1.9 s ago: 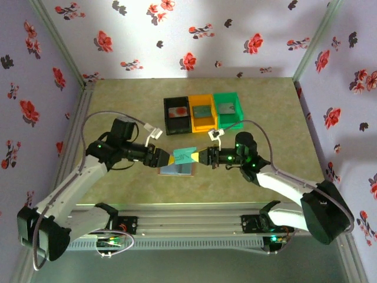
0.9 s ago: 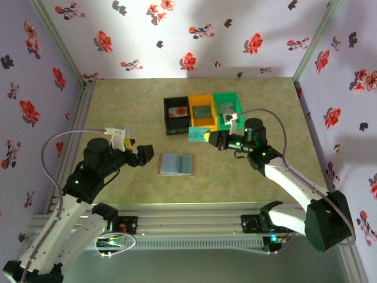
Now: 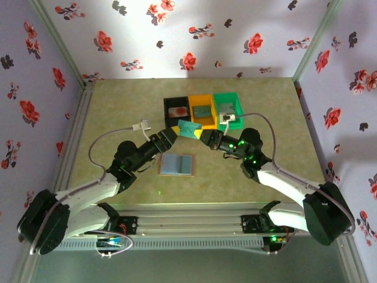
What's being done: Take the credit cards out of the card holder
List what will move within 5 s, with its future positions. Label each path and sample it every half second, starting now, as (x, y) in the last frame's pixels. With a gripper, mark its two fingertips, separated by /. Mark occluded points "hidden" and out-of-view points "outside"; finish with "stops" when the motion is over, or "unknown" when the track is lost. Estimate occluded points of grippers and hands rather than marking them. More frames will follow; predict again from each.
teal VIP credit card: (189, 129) (190, 125) (188, 123) (187, 120) (188, 126) (188, 134) (187, 142) (187, 151) (191, 143) (197, 132) (203, 121)
robot's left gripper: (172, 131)/(179, 128) (181, 128)/(184, 126) (184, 125)/(185, 123) (185, 123)/(185, 123) (183, 125)/(183, 124) (185, 146)/(185, 146) (184, 149)/(184, 149) (184, 149)/(184, 149) (185, 148)/(186, 148) (181, 139)/(183, 140) (195, 130)/(197, 130)
robot's right gripper: (196, 132)/(196, 132) (196, 129)/(196, 129) (194, 128)/(194, 128) (194, 128)/(195, 128) (202, 135)/(208, 134) (195, 140)/(198, 139) (190, 151)/(191, 148) (192, 151)/(195, 148) (191, 148)/(191, 148) (207, 124)/(207, 124) (209, 119)/(209, 119)

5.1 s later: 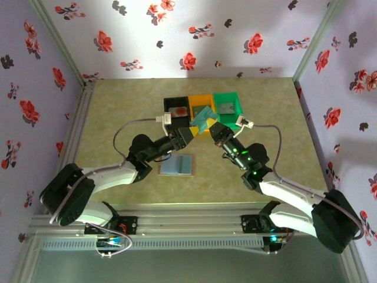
teal VIP credit card: (204, 119) (205, 119) (206, 119) (206, 114) (206, 109) (202, 102) (202, 98) (204, 101) (204, 104) (203, 107) (202, 108)
robot's left gripper: (197, 128)/(198, 128) (198, 123)/(199, 123) (201, 122)/(202, 122) (202, 121)/(203, 121) (202, 119)/(202, 119) (196, 102)/(196, 102) (196, 99)/(196, 99) (201, 98)/(201, 98) (201, 104)/(201, 103) (200, 105)/(200, 105) (200, 107)/(200, 107)
robot's right gripper: (209, 119)/(209, 119) (211, 120)/(211, 120) (211, 120)/(211, 120) (213, 119)/(213, 119) (213, 119)/(214, 119) (224, 121)/(231, 123) (244, 131)/(258, 134) (259, 133)/(281, 140) (266, 139)/(290, 145) stops

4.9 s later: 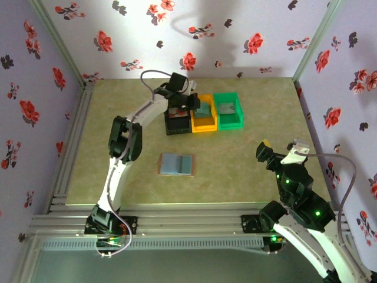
teal VIP credit card: (201, 108) (202, 108) (202, 107) (201, 107) (200, 108) (198, 109) (195, 109) (192, 109) (190, 110) stops
black bin: (177, 116) (177, 116) (177, 116) (177, 116) (175, 116) (172, 116) (168, 116) (165, 115) stops
yellow bin: (203, 113) (203, 113) (203, 113) (202, 113) (200, 114) (198, 114) (194, 114) (191, 114) stops
green bin: (228, 111) (228, 111) (228, 111) (227, 111) (225, 112) (223, 113) (220, 113) (216, 113) stops
robot's left gripper: (199, 106)/(200, 106) (200, 106)/(200, 106) (201, 105)/(201, 104) (200, 104)/(200, 104) (199, 106)/(199, 106) (197, 107)/(199, 106) (192, 107)/(197, 105) (188, 103)/(196, 100) (184, 82)/(195, 79) (168, 119)/(183, 116) (155, 150)/(170, 146)
robot's right gripper: (266, 140)/(291, 146) (266, 140)/(291, 147) (266, 141)/(290, 147) (265, 141)/(289, 146) (265, 141)/(290, 146) (265, 141)/(289, 146) (265, 141)/(289, 146) (265, 141)/(289, 147) (264, 141)/(287, 146) (242, 145)/(263, 144) (226, 152)/(244, 148)

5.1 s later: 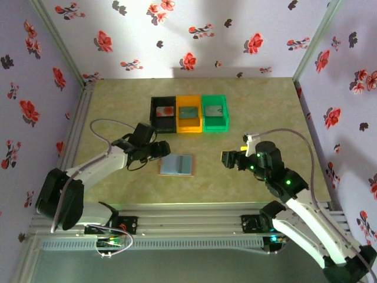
robot's left gripper: (153, 155)/(167, 150) (153, 168)/(168, 162) (150, 169)/(165, 163) (149, 172)/(164, 167) stops
robot's right gripper: (224, 152)/(240, 149) (196, 153)/(211, 151) (190, 154)/(201, 154) (182, 161)/(193, 161) (179, 158)/(190, 159) (181, 160)/(191, 161) stops

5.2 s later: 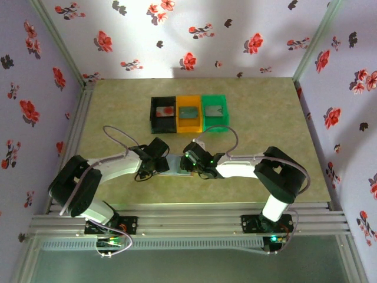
robot's left gripper: (149, 174)/(164, 169) (149, 174)/(164, 169) (149, 174)/(164, 169) (149, 174)/(164, 169) (149, 174)/(164, 169) (149, 174)/(164, 169) (149, 174)/(164, 169) (149, 174)/(163, 167) (141, 173)/(156, 166) (149, 172)/(163, 165) (149, 175)/(164, 168)
robot's right gripper: (184, 162)/(191, 163) (184, 162)/(191, 163) (182, 161)/(189, 162) (181, 161)/(188, 162) (181, 161)/(187, 162) (175, 156)/(181, 157) (170, 159)/(175, 160) (170, 159)/(174, 160) (171, 159)/(175, 161) (174, 153)/(178, 155) (172, 158)/(177, 160)

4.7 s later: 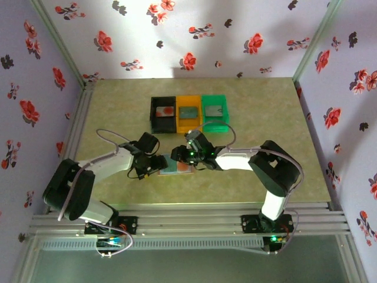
robot's left gripper: (149, 174)/(164, 167) (149, 175)/(164, 168) (149, 176)/(163, 170) (149, 177)/(163, 170) (149, 177)/(163, 170) (149, 177)/(163, 170) (149, 177)/(163, 170) (149, 177)/(162, 169) (143, 176)/(157, 168) (136, 177)/(152, 170) (137, 178)/(153, 172)
robot's right gripper: (172, 156)/(177, 157) (173, 158)/(177, 159) (172, 160)/(177, 161) (174, 161)/(179, 162) (172, 162)/(177, 162) stops

